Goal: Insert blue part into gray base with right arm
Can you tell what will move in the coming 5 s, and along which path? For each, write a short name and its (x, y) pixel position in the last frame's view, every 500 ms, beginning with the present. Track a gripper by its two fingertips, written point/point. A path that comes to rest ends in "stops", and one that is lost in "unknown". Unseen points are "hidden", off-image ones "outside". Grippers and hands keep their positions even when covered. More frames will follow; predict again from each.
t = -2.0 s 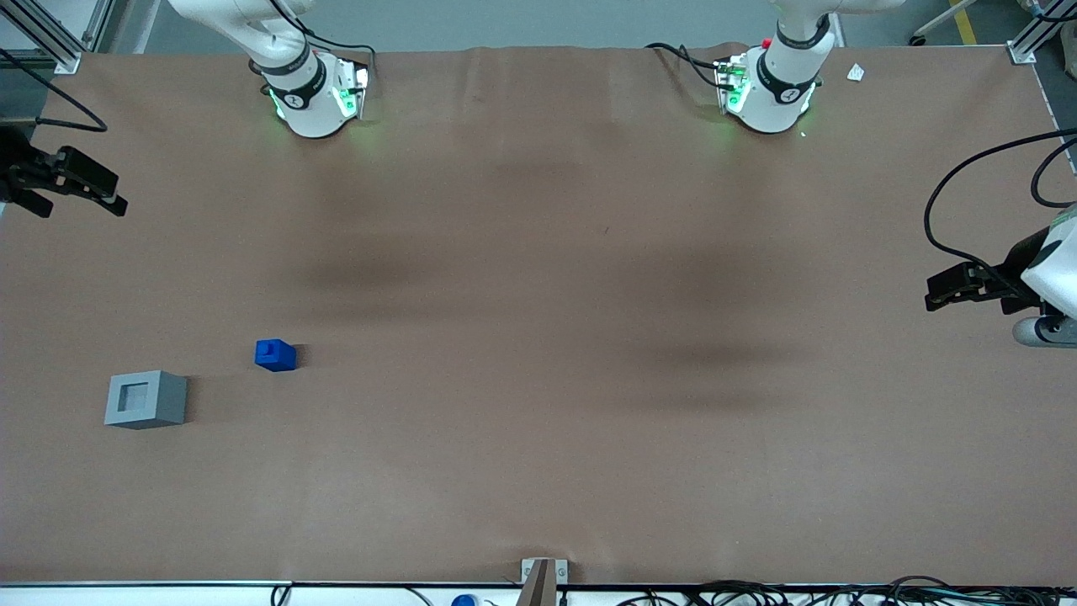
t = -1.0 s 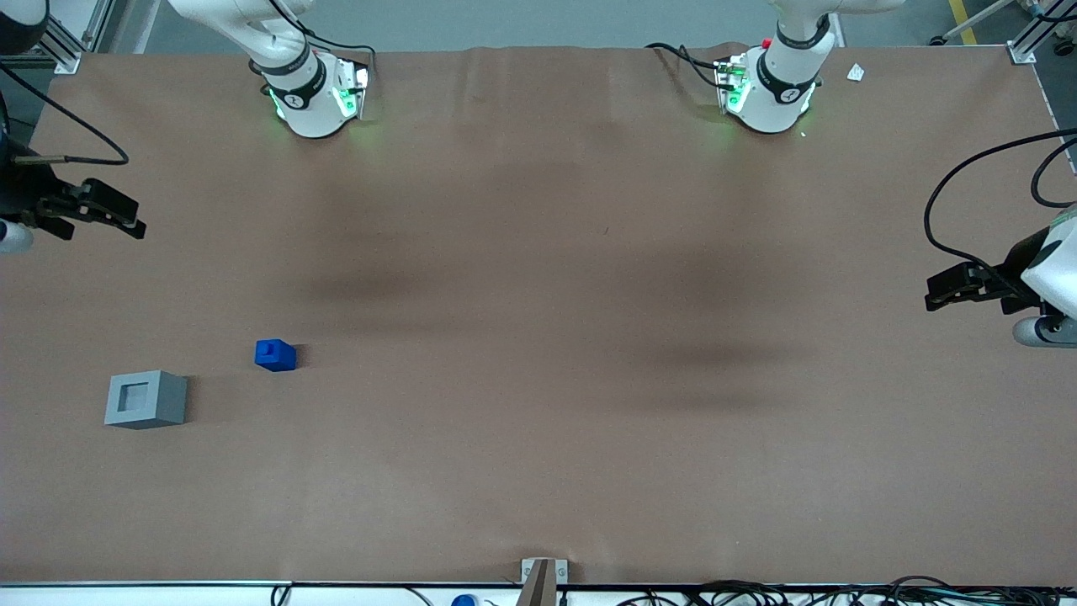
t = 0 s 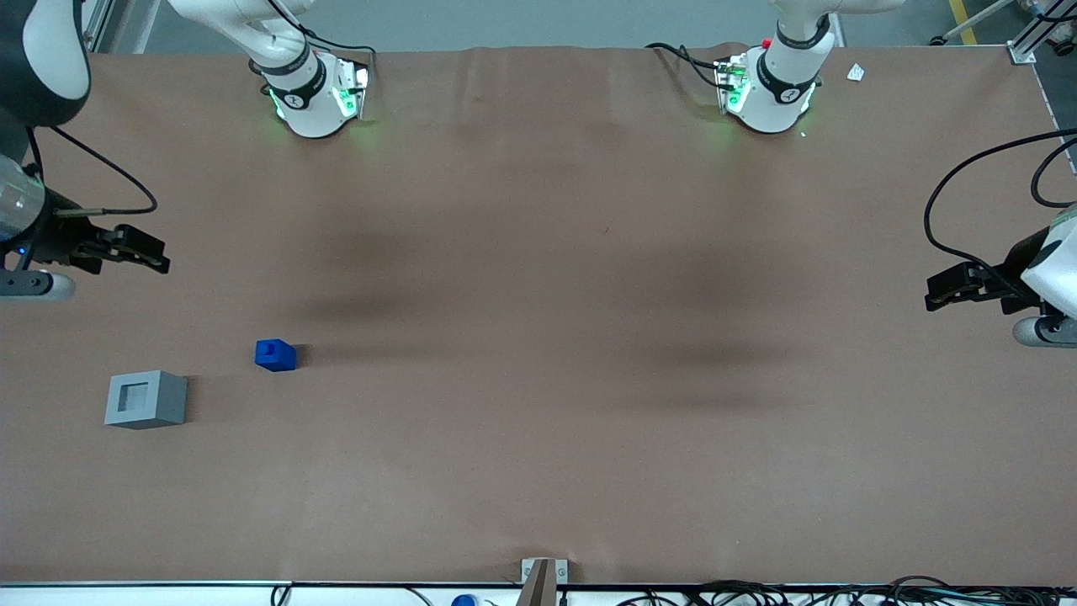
blue block: (276, 355) (276, 355) (276, 355) (276, 355) (276, 355) (276, 355) (270, 358) (212, 348) (164, 344) (133, 343) (108, 342)
gripper: (104, 269)/(166, 267) (127, 299)/(184, 298) (172, 331)/(222, 330) (227, 346)/(269, 343) (242, 351)/(278, 348) (253, 354)/(284, 351) (254, 355)/(279, 353) (194, 343)/(221, 340) (144, 341)/(172, 338) (105, 338)/(134, 334) (87, 338)/(116, 336)

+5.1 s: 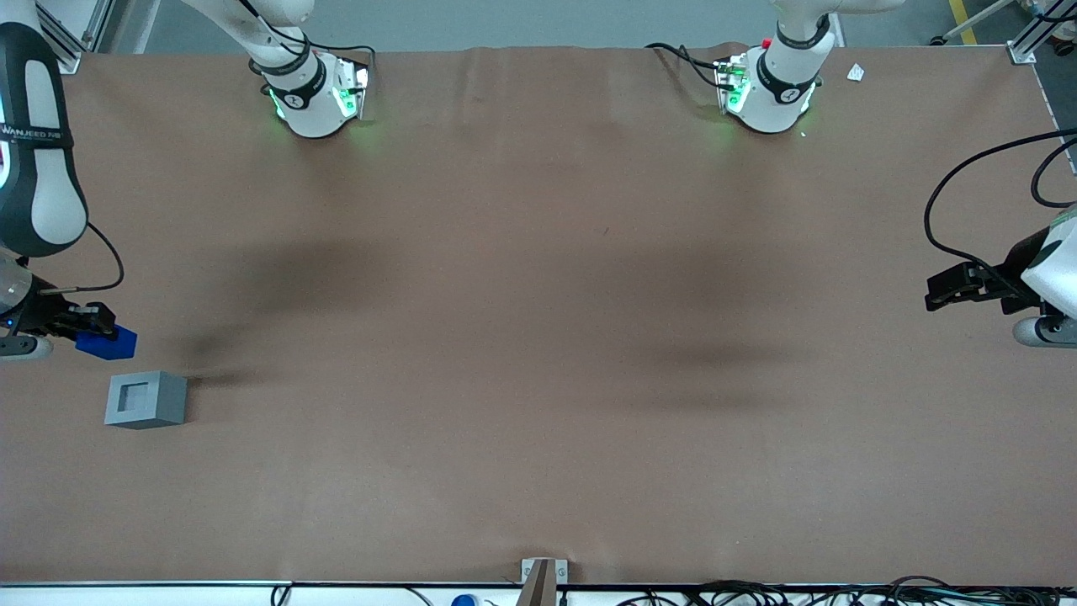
blue block: (106, 342) (105, 351) (104, 361) (103, 371) (112, 381) (118, 388) stops
gripper: (86, 339)/(115, 336) (76, 347)/(105, 345) (84, 359)/(112, 357) (82, 372)/(110, 370) (87, 383)/(114, 381) (99, 391)/(126, 389) (96, 392)/(123, 390) (99, 392)/(126, 390) stops

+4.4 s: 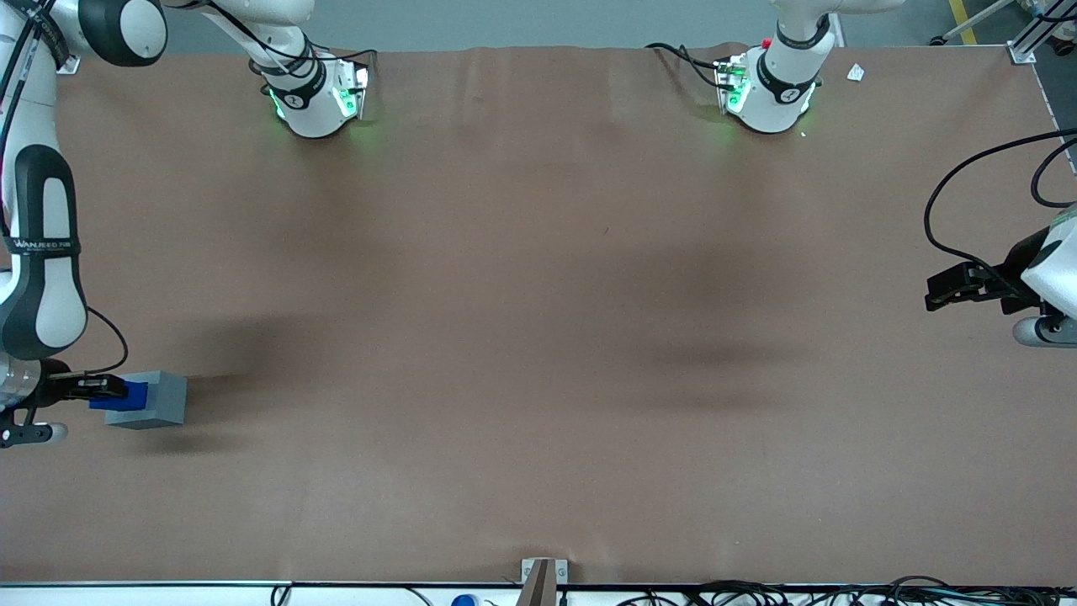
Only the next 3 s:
gripper: (98, 396)/(125, 393) (104, 396)/(131, 394) (80, 399)/(130, 395) (51, 351)/(110, 354) (50, 263)/(118, 263) (49, 198)/(122, 197) (56, 177)/(127, 174)

